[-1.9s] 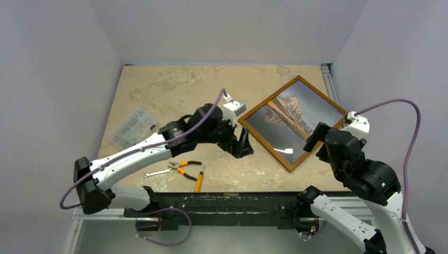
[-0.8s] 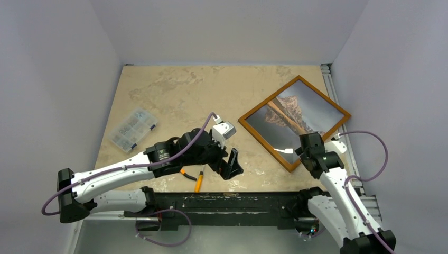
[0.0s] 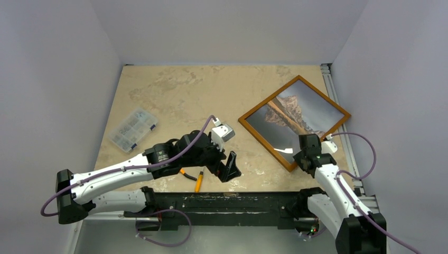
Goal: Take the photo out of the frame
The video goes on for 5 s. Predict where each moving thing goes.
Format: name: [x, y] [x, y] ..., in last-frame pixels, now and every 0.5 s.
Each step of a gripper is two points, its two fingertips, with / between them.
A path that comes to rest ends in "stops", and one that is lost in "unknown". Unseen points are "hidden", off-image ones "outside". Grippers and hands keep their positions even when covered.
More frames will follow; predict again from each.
wooden picture frame: [295, 121] [295, 121] [292, 122] [288, 123] [282, 124] [282, 124] [282, 124] [281, 124] [276, 125] [272, 125] [263, 119]
robot's left gripper: [227, 158]/[240, 173] [229, 160]/[242, 175] [236, 162]/[247, 177] [259, 164]/[263, 188] [278, 158]/[279, 176] [281, 159]/[279, 174] [281, 158]/[280, 165] [280, 158]/[279, 160] [274, 158]/[274, 161] [265, 148]/[267, 151] [244, 133]/[247, 137]
robot's right gripper: [298, 158]/[300, 161] [298, 159]/[298, 160] [297, 159]/[298, 161] [294, 160]/[295, 161] [293, 163]/[295, 164] [293, 164]/[295, 165] [293, 164]/[294, 165] [288, 152]/[300, 163] [305, 135]/[321, 147] [316, 140]/[333, 151] [318, 142]/[334, 153]

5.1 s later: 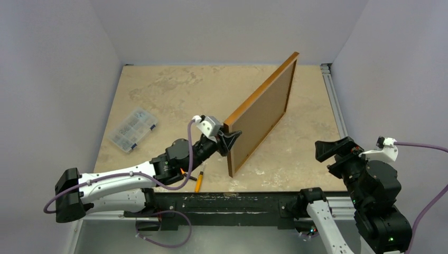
wooden picture frame: [260, 116] [266, 124] [277, 125] [282, 127] [282, 128] [282, 131] stops
robot's left gripper: [238, 128]/[241, 130] [231, 134]/[233, 134] [243, 137]/[245, 136] [245, 142]/[246, 141] [247, 145]/[249, 143] [243, 151]/[248, 146] [217, 162]/[234, 153] [193, 159]/[210, 158] [195, 168]/[204, 170] [201, 172]/[203, 173] [204, 168]/[205, 168]
robot's right gripper: [318, 142]/[334, 153] [318, 143]/[334, 154] [317, 146]/[334, 157] [316, 146]/[332, 158] [314, 146]/[331, 157] [314, 146]/[331, 157] [313, 146]/[330, 158] [302, 147]/[318, 157] [291, 151]/[303, 158] [284, 153]/[294, 158] [276, 153]/[284, 159]

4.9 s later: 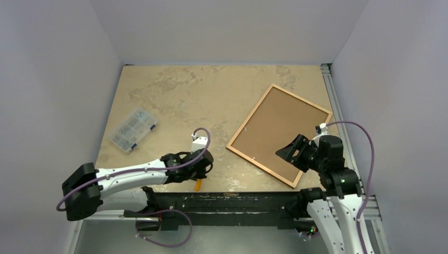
orange-handled screwdriver: [200, 178] [206, 164] [216, 161] [218, 161] [219, 164] [220, 163] [222, 162] [224, 162] [239, 158] [258, 153] hidden
robot's left gripper: [203, 170]/[204, 170] [208, 153]/[209, 153] [214, 152]/[215, 151] [218, 160]/[218, 158] [219, 163]/[219, 162] [221, 161]/[221, 160] [223, 160]/[223, 159] [223, 161]/[223, 159] [212, 164]/[219, 150] [210, 147]/[222, 142] [227, 130]/[238, 127]
robot's right gripper: [277, 153]/[286, 158] [247, 168]/[258, 170] [219, 180]/[230, 176] [210, 170]/[225, 166] [217, 168]/[231, 165] [215, 166]/[227, 164] [216, 166]/[226, 164] [218, 164]/[226, 162] [232, 160]/[233, 160] [255, 151]/[257, 152] [254, 137]/[256, 137]

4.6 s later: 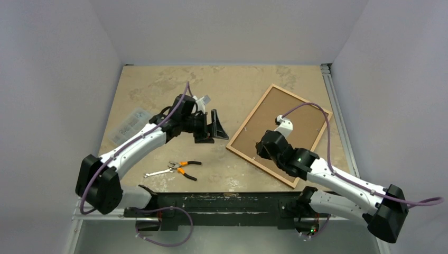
robot's left gripper: [215, 141]/[227, 137] [227, 131]/[236, 129] [229, 141]/[235, 141] [229, 143]/[232, 144] stops
robot's right gripper: [258, 145]/[259, 146] [251, 135]/[252, 135] [246, 132]/[248, 133] [246, 133]/[248, 133] [246, 134]/[248, 135] [245, 131]/[247, 131] stops

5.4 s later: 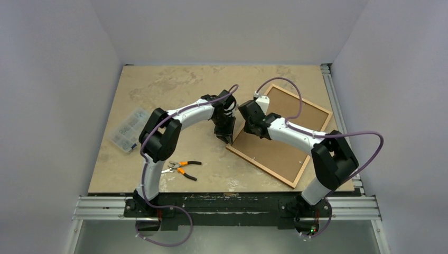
robot's left gripper: [229, 143]/[231, 143] [229, 143]/[231, 143] [229, 143]/[231, 143] [229, 143]/[231, 143] [229, 143]/[231, 143] [220, 138]/[232, 137] [224, 167]/[237, 159] [233, 168]/[243, 158] [241, 161]/[247, 154] [236, 150]/[238, 148] [225, 134]/[227, 134]
robot's right gripper: [250, 127]/[251, 127] [253, 121]/[254, 121] [249, 127]/[251, 128] [250, 129]/[251, 129] [255, 130]/[256, 131] [279, 136]/[280, 137] [287, 142]/[289, 142] [289, 144]/[291, 144] [290, 145]/[291, 145] [289, 145]/[291, 146] [281, 146]/[283, 147]

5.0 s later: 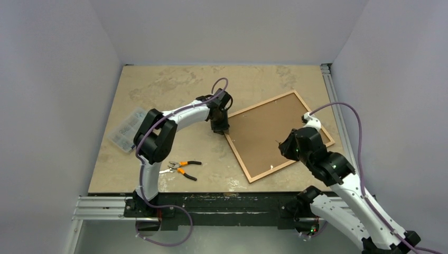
wooden picture frame: [274, 134] [273, 138] [271, 143] stops
orange-handled screwdriver: [282, 145] [266, 146] [250, 147] [238, 148] [235, 146] [232, 144] hidden hidden hidden hidden hidden
robot's left gripper: [225, 134]/[227, 134] [222, 129]/[224, 129] [207, 139]/[218, 138] [217, 162]/[224, 160] [222, 166]/[225, 165] stops
robot's right gripper: [281, 146]/[282, 147] [253, 157]/[254, 157] [241, 149]/[242, 150] [236, 150]/[238, 151] [233, 147]/[234, 148] [230, 144]/[232, 144] [229, 142]/[230, 142] [228, 141]/[230, 141] [229, 137]/[231, 137] [230, 131]/[232, 131] [227, 136]/[228, 136]

